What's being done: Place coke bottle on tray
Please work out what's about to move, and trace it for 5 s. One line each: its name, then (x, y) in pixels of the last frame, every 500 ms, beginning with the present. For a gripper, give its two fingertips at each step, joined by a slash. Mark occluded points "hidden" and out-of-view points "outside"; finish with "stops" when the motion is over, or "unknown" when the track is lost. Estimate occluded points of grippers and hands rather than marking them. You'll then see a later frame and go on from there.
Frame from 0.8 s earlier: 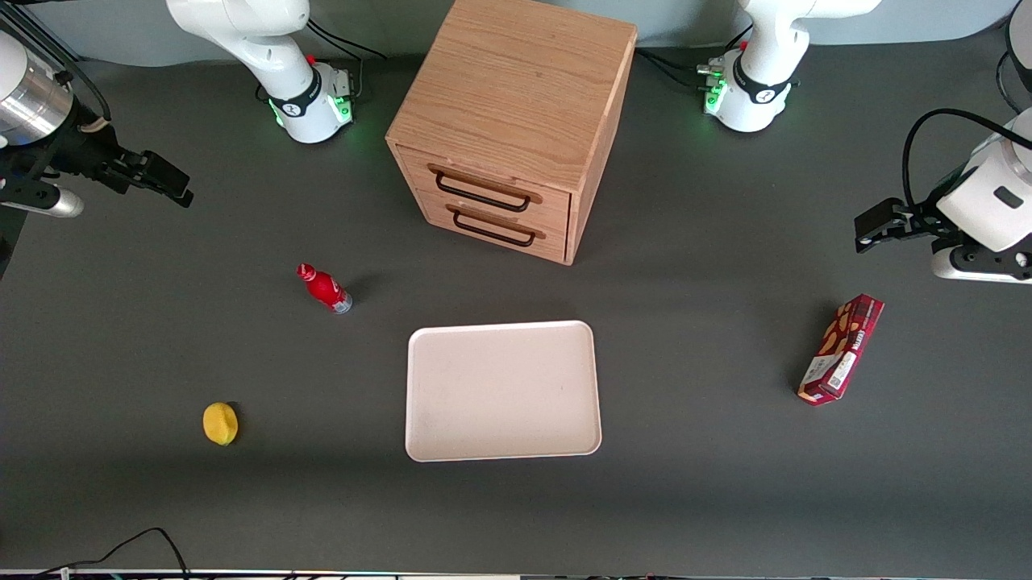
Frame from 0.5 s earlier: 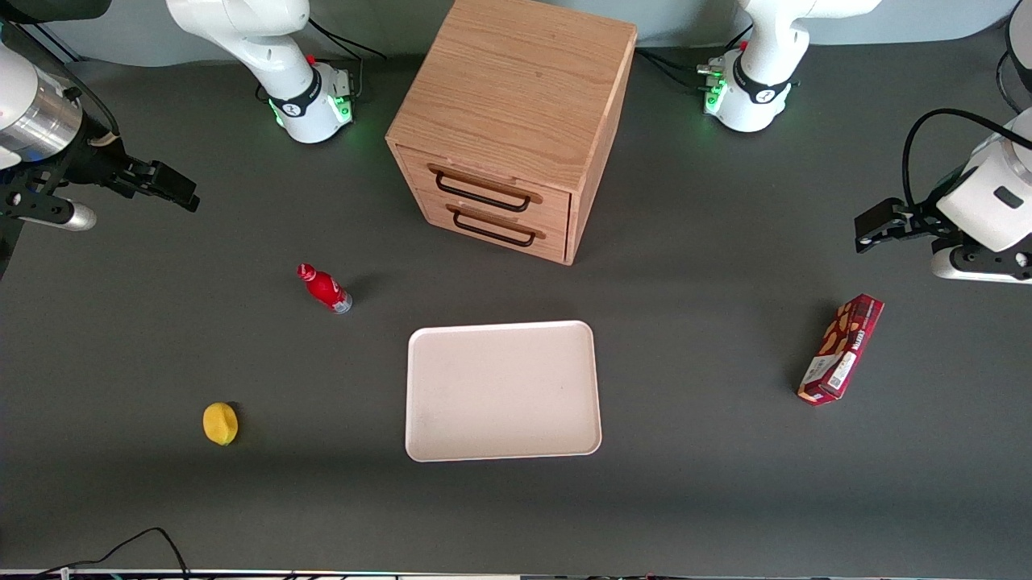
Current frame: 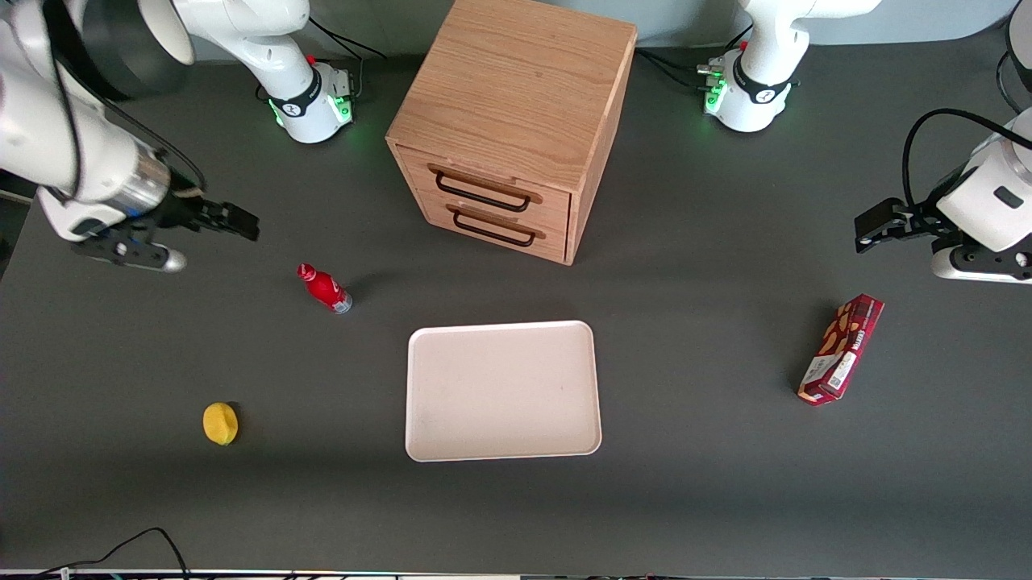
red coke bottle: (324, 288) (324, 288) (320, 286) (295, 274) (276, 268) (302, 302) (389, 378) (404, 399) (419, 420) stops
left gripper: (255, 238)/(258, 221) (287, 261)/(292, 245) (309, 278)/(315, 263) (278, 263)/(284, 247) (253, 256)/(257, 239) (276, 295)/(280, 282) (373, 385)/(378, 369) (392, 405)/(397, 390) (411, 425)/(415, 412) (328, 366)/(336, 352) (214, 258)/(219, 241)

